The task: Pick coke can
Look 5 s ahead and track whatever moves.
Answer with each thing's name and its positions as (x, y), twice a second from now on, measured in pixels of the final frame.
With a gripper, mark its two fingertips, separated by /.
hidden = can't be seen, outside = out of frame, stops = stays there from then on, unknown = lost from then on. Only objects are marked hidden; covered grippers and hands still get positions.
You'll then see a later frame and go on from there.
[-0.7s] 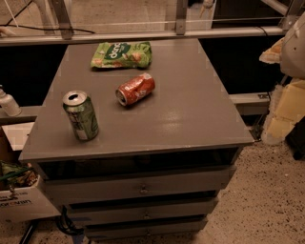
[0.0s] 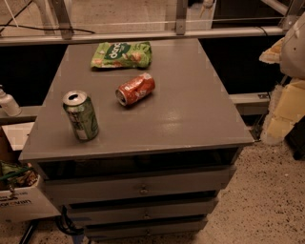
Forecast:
robot gripper: (260, 59)/(268, 141) (247, 58)/(253, 135) (234, 58)/(238, 129) (218, 55)/(221, 120) (198, 51)/(204, 109) (182, 47)/(190, 100) (176, 46)/(185, 97) (160, 48)/(173, 99) (144, 54)/(162, 103) (132, 62)/(153, 110) (127, 72)/(145, 112)

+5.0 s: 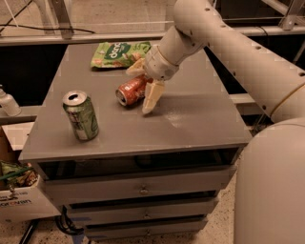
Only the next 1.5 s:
red coke can: (135, 89) (135, 91) (136, 87) (138, 80)
robot gripper: (127, 72)/(145, 112) (128, 79)/(140, 105) (130, 76)/(140, 98) (133, 67)/(143, 91)

